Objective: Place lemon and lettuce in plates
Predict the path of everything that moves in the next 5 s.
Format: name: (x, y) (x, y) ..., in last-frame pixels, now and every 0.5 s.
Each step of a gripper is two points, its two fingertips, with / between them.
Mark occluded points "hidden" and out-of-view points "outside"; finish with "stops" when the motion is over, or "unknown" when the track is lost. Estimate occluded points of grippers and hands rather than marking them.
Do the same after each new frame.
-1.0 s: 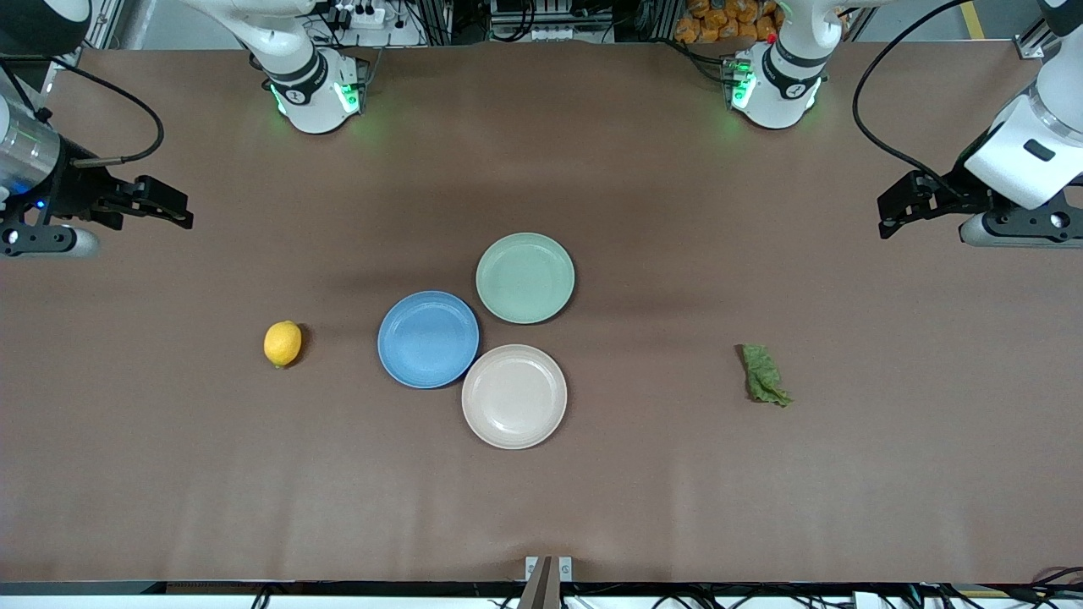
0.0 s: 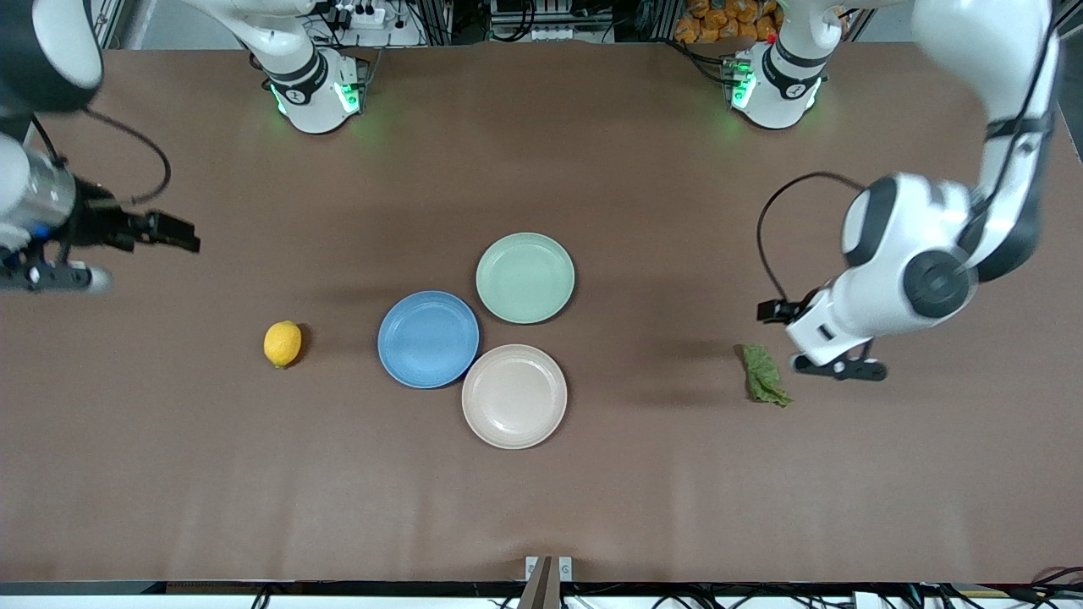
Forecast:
yellow lemon: (283, 343) (283, 343) (283, 343) (286, 343) (336, 342) (391, 341) (426, 338) stops
green lettuce leaf: (763, 376) (763, 376) (763, 376) (766, 377) (694, 377) (614, 377) (553, 384) (541, 382) (518, 379) stops
robot's left gripper: (767, 318)/(820, 324) (753, 352)/(799, 357) (746, 365)/(789, 370) (753, 379)/(770, 381) (735, 390)/(736, 390) (602, 349)/(603, 348) (539, 364)/(540, 364) (529, 363)/(530, 363) (516, 366)/(545, 364) (567, 332)/(624, 327) (734, 255)/(804, 249)
robot's right gripper: (135, 245)/(196, 245) (207, 324)/(254, 327) (252, 333)/(293, 336) (271, 335)/(297, 338) (301, 337)/(326, 342) (410, 329)/(436, 336) (409, 330)/(439, 341) (340, 336)/(383, 351) (188, 325)/(247, 326) (94, 270)/(163, 265) (99, 215)/(166, 211)

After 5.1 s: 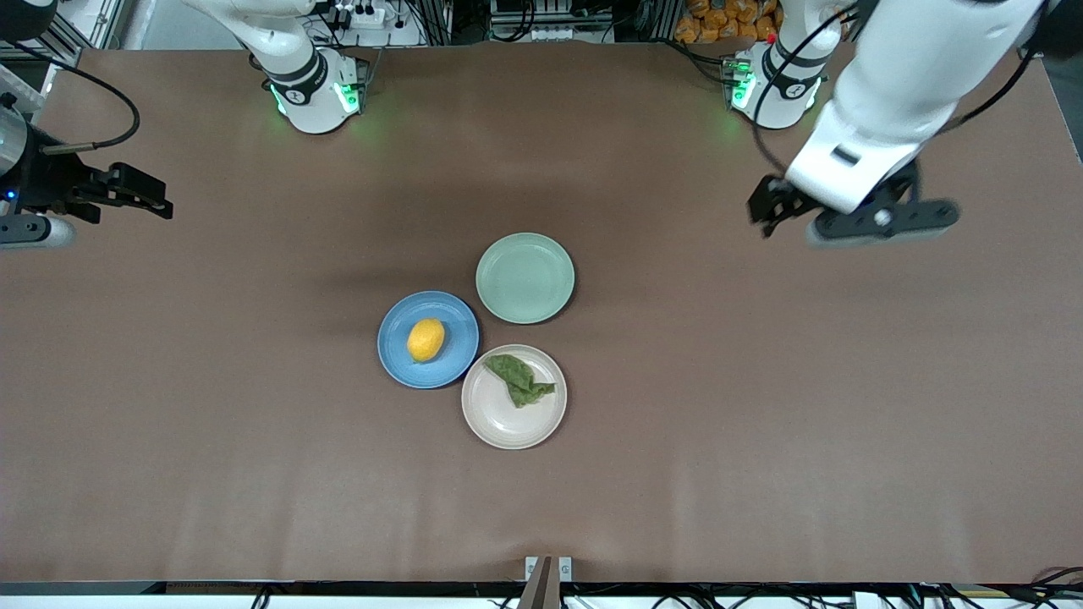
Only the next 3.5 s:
robot's left gripper: (767, 231)/(839, 224) (842, 173)/(917, 163) (863, 194)/(934, 189) (855, 226)/(923, 221) (856, 231)/(925, 226) (853, 230)/(924, 227) (864, 229)/(937, 230) (876, 229)/(949, 228)

